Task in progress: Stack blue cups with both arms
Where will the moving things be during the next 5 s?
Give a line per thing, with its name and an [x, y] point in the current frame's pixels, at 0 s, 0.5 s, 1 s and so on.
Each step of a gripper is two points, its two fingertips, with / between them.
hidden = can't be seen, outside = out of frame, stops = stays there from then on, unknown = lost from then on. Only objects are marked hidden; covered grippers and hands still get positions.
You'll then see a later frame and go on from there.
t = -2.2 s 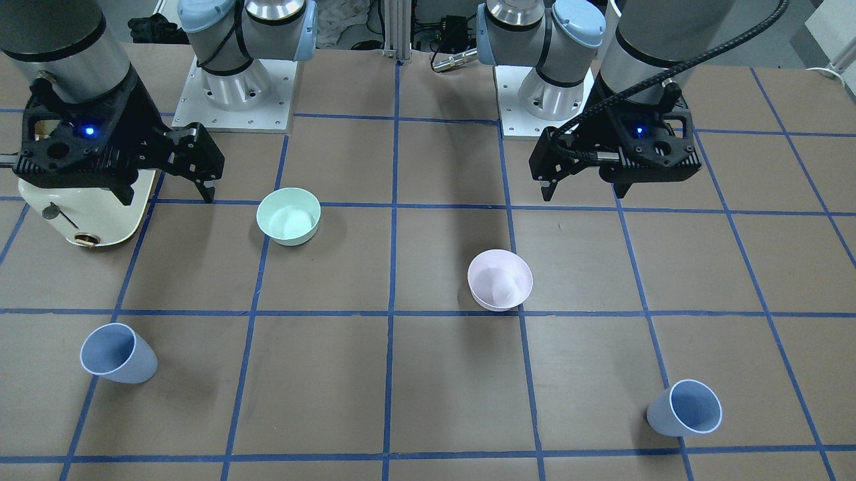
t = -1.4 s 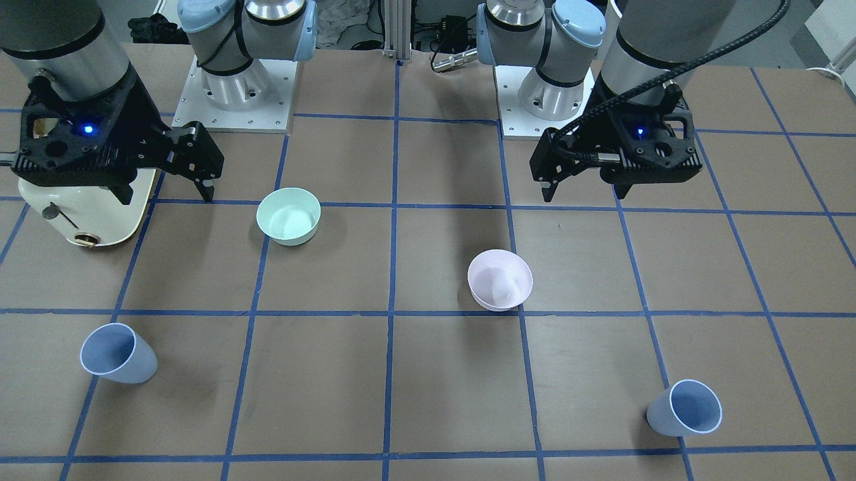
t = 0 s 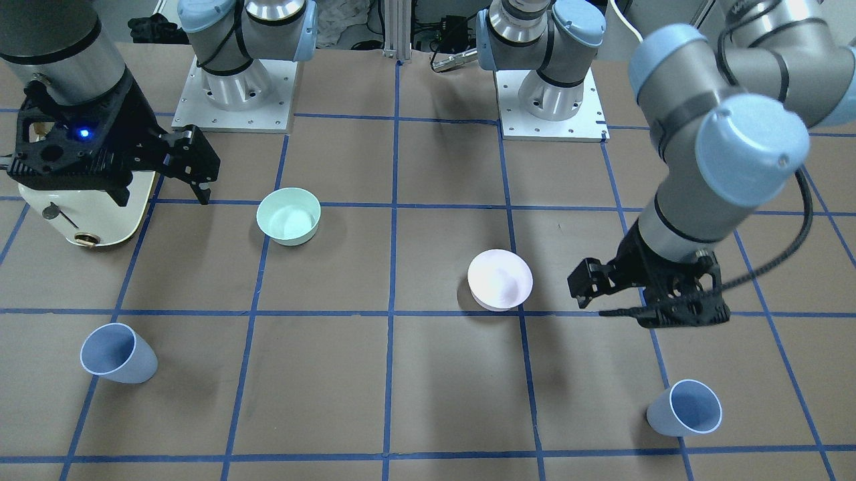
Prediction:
blue cup: [685, 408] [685, 408] [685, 408] [685, 408] [667, 407] [650, 406] [542, 388] [410, 365] [389, 363] [385, 363] [381, 363]
robot's left gripper: [642, 296]/[581, 299] [666, 363]/[614, 370] [684, 403]/[631, 410] [686, 407]/[638, 414] [666, 412]/[659, 412] [643, 409]/[641, 409] [498, 387]/[496, 387] [375, 363]/[373, 363] [360, 356]/[358, 356] [382, 363]/[362, 368] [428, 338]/[369, 350]

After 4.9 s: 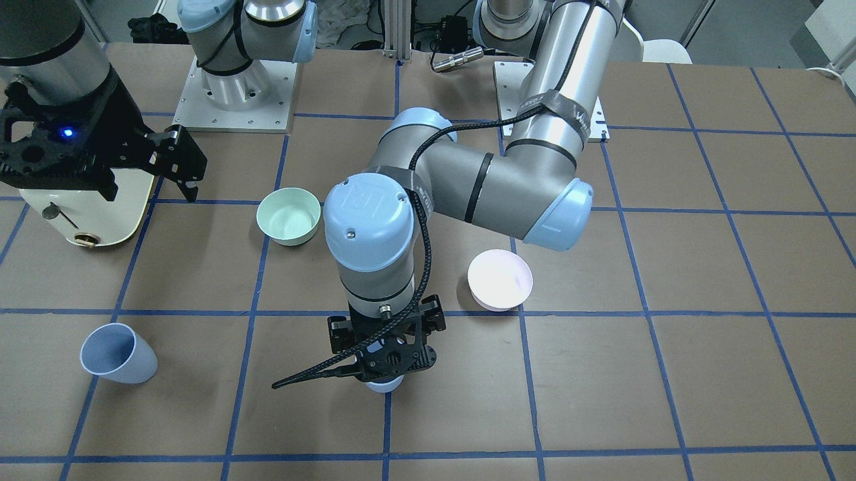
blue cup: [118, 354] [118, 354] [118, 354] [118, 354] [118, 354] [118, 351] [144, 346] [188, 342] [302, 347] [334, 347] [366, 347]
robot's left gripper: [421, 341]/[364, 354] [504, 297]/[437, 296] [551, 241]/[483, 235] [576, 213]/[511, 210] [593, 209]/[528, 208] stops
robot's right gripper: [191, 197]/[117, 196] [129, 266]/[60, 259] [96, 332]/[35, 325] [104, 342]/[51, 334] [112, 340]/[81, 335] [96, 342]/[92, 341] [85, 334]/[82, 334] [163, 331]/[160, 331] [281, 331]/[278, 331] [347, 332]/[345, 331] [355, 329]/[352, 328]

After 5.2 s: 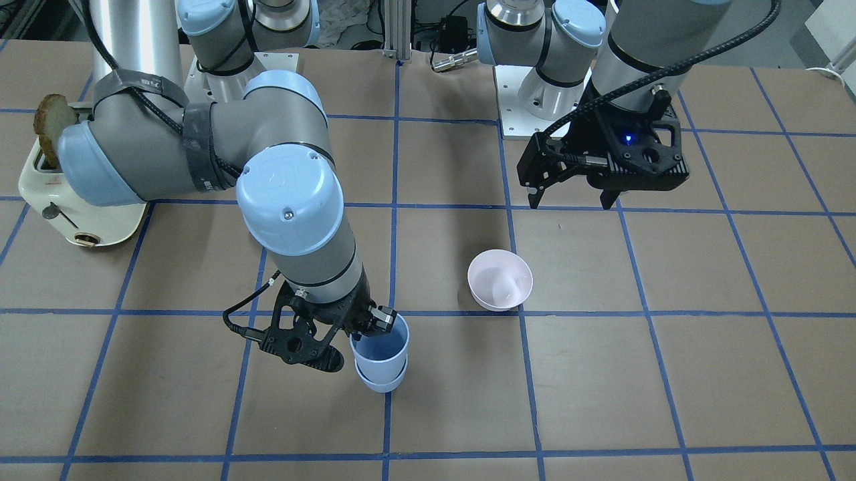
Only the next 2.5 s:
robot's right gripper: [357, 331]/[354, 330] [362, 339]/[352, 336] [300, 352]/[255, 345] [215, 246]/[140, 251] [218, 183]/[144, 188] [219, 184]/[145, 188]

